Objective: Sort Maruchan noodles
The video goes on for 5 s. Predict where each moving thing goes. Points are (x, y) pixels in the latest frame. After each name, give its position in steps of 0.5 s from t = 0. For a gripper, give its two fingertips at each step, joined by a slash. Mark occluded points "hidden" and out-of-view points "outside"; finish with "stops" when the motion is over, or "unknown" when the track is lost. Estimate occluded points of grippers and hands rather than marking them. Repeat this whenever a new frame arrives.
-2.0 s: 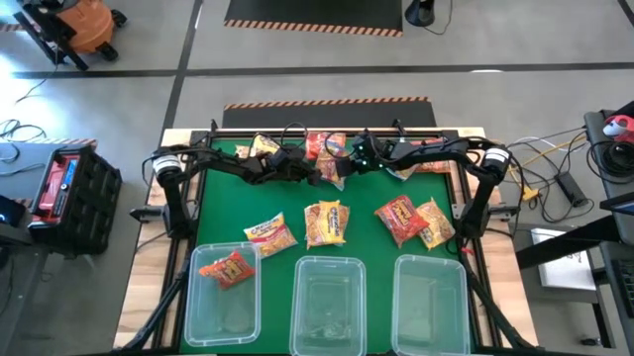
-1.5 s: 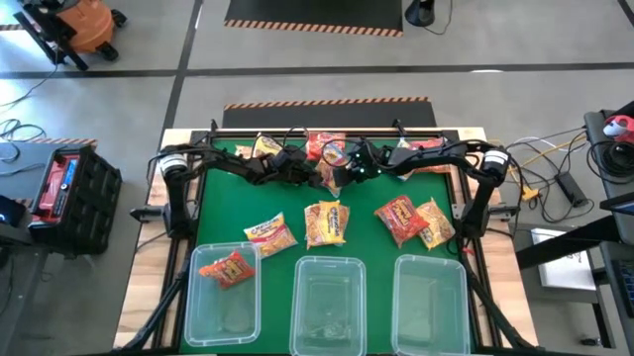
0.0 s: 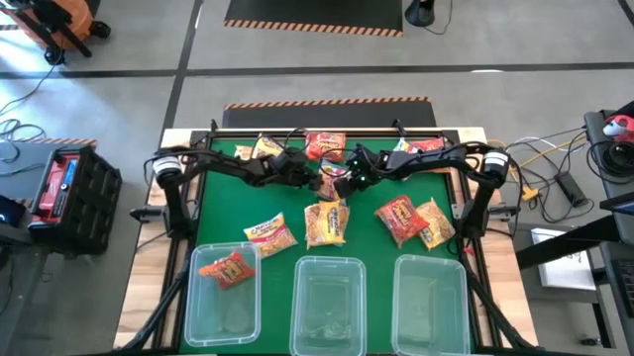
robot's left gripper: (316, 180)/(324, 182) (321, 184)/(329, 185) (325, 185)/(330, 186) (326, 190)/(330, 190) (326, 189)/(329, 189) (323, 190)/(326, 190) stops
robot's right gripper: (340, 190)/(346, 187) (340, 190)/(347, 187) (341, 191)/(348, 187) (346, 187)/(352, 183) (347, 185)/(354, 181) (353, 185)/(360, 182) (350, 184)/(357, 181) (368, 180)/(376, 177) (348, 185)/(355, 184) (344, 186)/(350, 185) (337, 187)/(343, 187)

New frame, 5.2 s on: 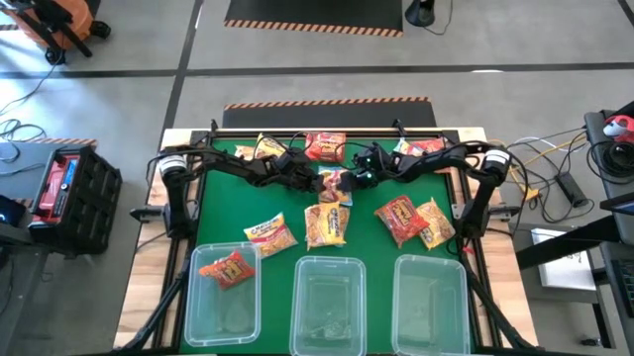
pink and blue noodle packet: (334, 186) (333, 186) (337, 187) (345, 181) (349, 191) (349, 220) (337, 252) (333, 264) (330, 271) (328, 275) (327, 276)
robot's left gripper: (322, 190)/(325, 191) (322, 189)/(324, 190) (323, 175)/(325, 176) (320, 162)/(322, 162) (317, 148)/(319, 148) (314, 150)/(315, 151) (310, 158)/(311, 160) (309, 171)/(310, 173) stops
robot's right gripper: (337, 187)/(342, 186) (338, 186)/(341, 185) (341, 187)/(344, 185) (350, 177)/(352, 175) (358, 192)/(357, 189) (356, 222)/(357, 217) (349, 257)/(350, 250) (346, 266)/(346, 259) (337, 270)/(336, 262) (341, 272)/(339, 264) (336, 275)/(335, 267)

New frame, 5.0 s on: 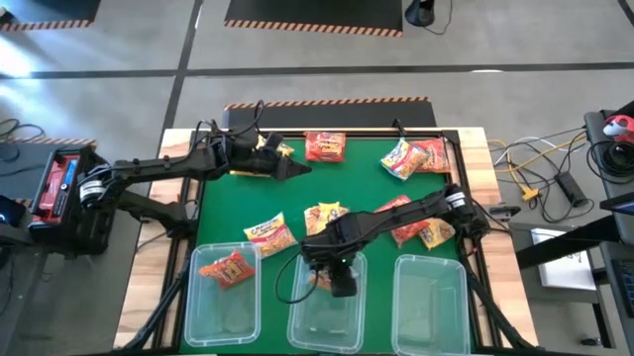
robot's left gripper: (310, 169)/(311, 169) (310, 170)/(311, 171) (310, 170)/(311, 171) (309, 174)/(310, 175) (300, 193)/(302, 196) (293, 203)/(295, 205) (303, 210)/(306, 211) (313, 220)/(315, 221) (310, 223)/(312, 224) (311, 222)/(313, 223) (313, 219)/(315, 219)
robot's right gripper: (336, 275)/(335, 267) (333, 271)/(332, 263) (331, 269)/(330, 258) (328, 249)/(327, 238) (335, 207)/(337, 196) (338, 203)/(342, 196) (339, 205)/(343, 200) (342, 210)/(347, 206) (337, 212)/(342, 209) (328, 210)/(332, 209) (326, 212)/(331, 211)

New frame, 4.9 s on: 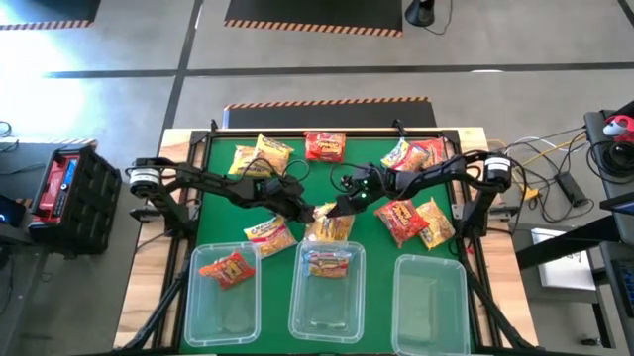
yellow noodle packet: (325, 224) (327, 226) (325, 226) (324, 226) (324, 226) (323, 216) (328, 196) (355, 191) (382, 196) (409, 223) (429, 255)
robot's left gripper: (312, 219)/(314, 220) (314, 217)/(317, 218) (314, 215)/(317, 216) (315, 212)/(318, 213) (319, 204)/(321, 204) (316, 181)/(319, 181) (313, 172)/(315, 172) stops
robot's right gripper: (327, 213)/(332, 213) (326, 210)/(331, 209) (328, 216)/(333, 215) (329, 216)/(332, 215) (329, 217)/(332, 216) (330, 203)/(332, 203) (336, 179)/(338, 178) (355, 174)/(357, 172) (384, 177)/(386, 173) (406, 207)/(407, 203) (424, 242)/(426, 238)

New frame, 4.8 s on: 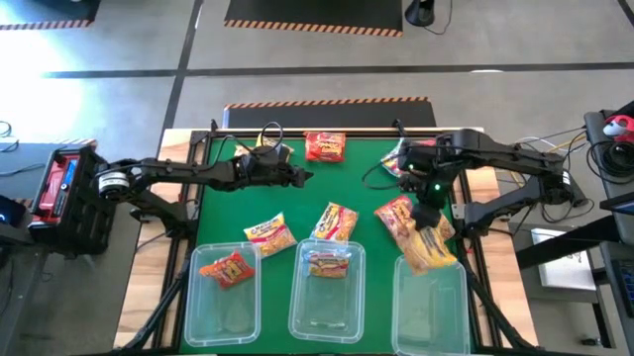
yellow noodle packet: (426, 245) (433, 269) (429, 279) (426, 287) stops
robot's left gripper: (311, 173)/(313, 174) (311, 176)/(314, 177) (312, 180)/(314, 182) (308, 184)/(311, 186) (309, 187)/(311, 188) (318, 179)/(320, 180) (329, 180)/(331, 182) (319, 195)/(321, 196) (313, 203)/(315, 204) (324, 200)/(326, 202) (325, 201)/(328, 203)
robot's right gripper: (418, 229)/(419, 226) (431, 253)/(433, 248) (434, 275)/(435, 270) (433, 281)/(434, 275) (409, 260)/(411, 254) (388, 192)/(392, 187) (400, 197)/(403, 193) (368, 207)/(370, 204) (362, 209)/(364, 206) (393, 215)/(396, 212) (407, 217)/(410, 214)

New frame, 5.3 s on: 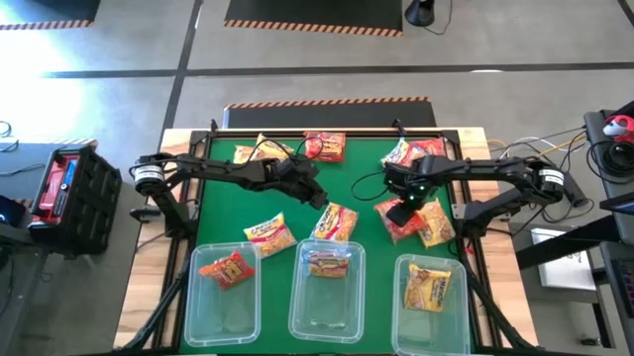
red noodle packet: (399, 219) (382, 214) (380, 215) (377, 216) (368, 204) (358, 192) (355, 187) stops
robot's left gripper: (326, 201)/(329, 202) (331, 196)/(334, 197) (335, 193)/(338, 194) (336, 195)/(338, 196) (335, 192)/(338, 193) (332, 185)/(336, 186) (338, 192)/(345, 192) (339, 190)/(346, 190) (342, 190)/(348, 189) (344, 184)/(350, 184) (333, 185)/(340, 185)
robot's right gripper: (403, 217)/(406, 213) (375, 203)/(378, 200) (388, 217)/(389, 213) (387, 220)/(388, 216) (359, 195)/(362, 192) (356, 191)/(359, 188) (364, 191)/(366, 187) (370, 194)/(372, 191) (368, 193)/(371, 190) (361, 189)/(363, 186) (362, 177)/(365, 174)

